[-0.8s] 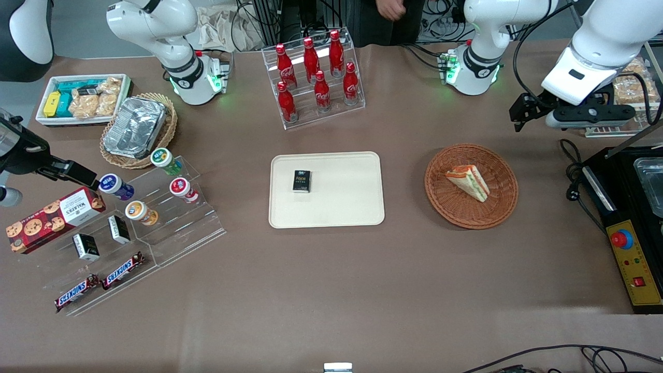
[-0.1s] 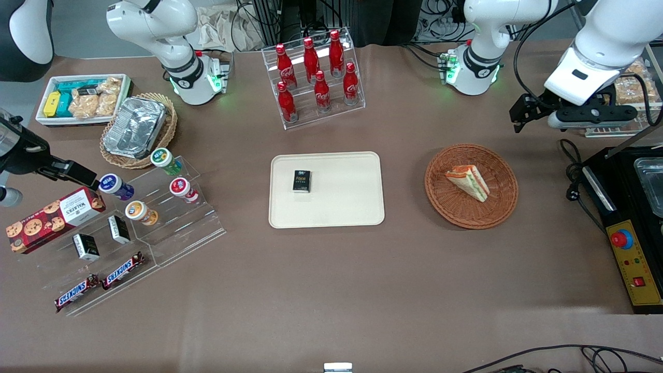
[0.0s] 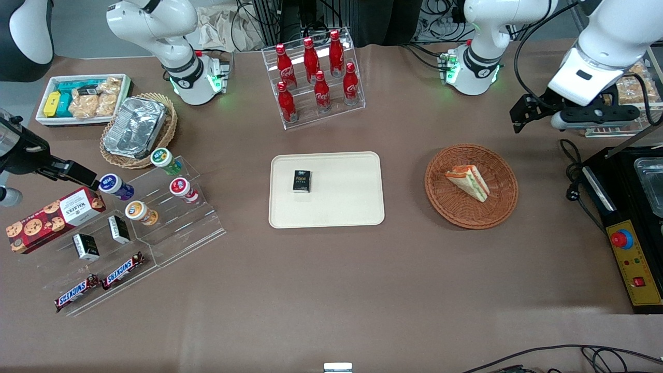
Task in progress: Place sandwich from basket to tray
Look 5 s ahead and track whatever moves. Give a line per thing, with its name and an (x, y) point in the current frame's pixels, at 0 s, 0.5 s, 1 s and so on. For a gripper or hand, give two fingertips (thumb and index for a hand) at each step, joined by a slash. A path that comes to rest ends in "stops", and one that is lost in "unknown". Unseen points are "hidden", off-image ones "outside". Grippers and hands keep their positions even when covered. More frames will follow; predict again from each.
hand on the left: outside outside outside (310, 20)/(307, 30) (299, 21)/(296, 31) (353, 7)/(353, 15) (376, 1)/(376, 8) (372, 4)/(373, 12) (377, 5)/(377, 14) stops
hand on the right: outside outside outside (393, 1)/(395, 6) (380, 4)/(382, 12) (364, 4)/(361, 14) (368, 4)/(364, 12) stops
gripper: (516, 130)/(557, 128) (517, 140)/(548, 124) (509, 157)/(531, 133) (494, 174)/(513, 150) (477, 181)/(492, 158) (469, 181)/(484, 160) (465, 185)/(478, 165) (464, 186)/(472, 175) (468, 187)/(473, 180) (486, 173)/(492, 168) (469, 164)/(476, 163)

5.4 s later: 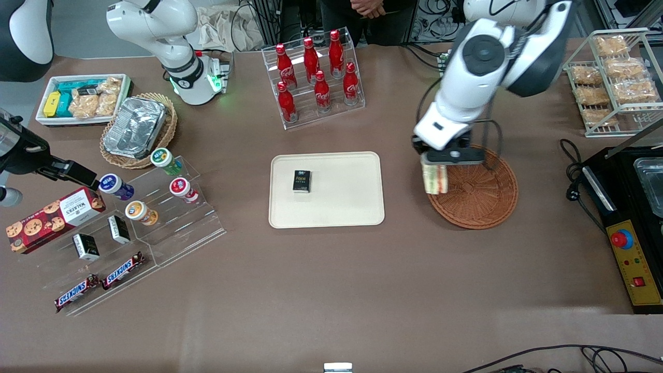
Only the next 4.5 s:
wrapped triangular sandwich: (435, 174) (379, 171) (358, 187) (361, 191) (365, 193) (365, 190) stops
hand on the left: (376, 4)/(376, 13) (373, 3)/(374, 12) (373, 3)/(374, 11) (375, 2)/(376, 10) (375, 2)/(376, 10) (371, 5)/(373, 14) (363, 10)/(365, 20) (324, 6)/(320, 15) (347, 15)/(342, 26) (345, 12)/(341, 24)
hand on the right: (369, 8)/(365, 17) (367, 8)/(362, 16) (366, 7)/(362, 14) (368, 6)/(363, 13) (369, 6)/(364, 13) (372, 9)/(367, 18) (376, 13)/(372, 25) outside (428, 11)/(427, 21) (423, 12)/(422, 23)
gripper: (427, 158)/(435, 158) (373, 153)/(380, 153) (354, 169)/(360, 170) (358, 179)/(364, 179) (354, 181)/(371, 181) (365, 176)/(396, 174) (422, 175)/(459, 170) (462, 172)/(502, 166) (487, 158)/(527, 154) (501, 150)/(540, 149)

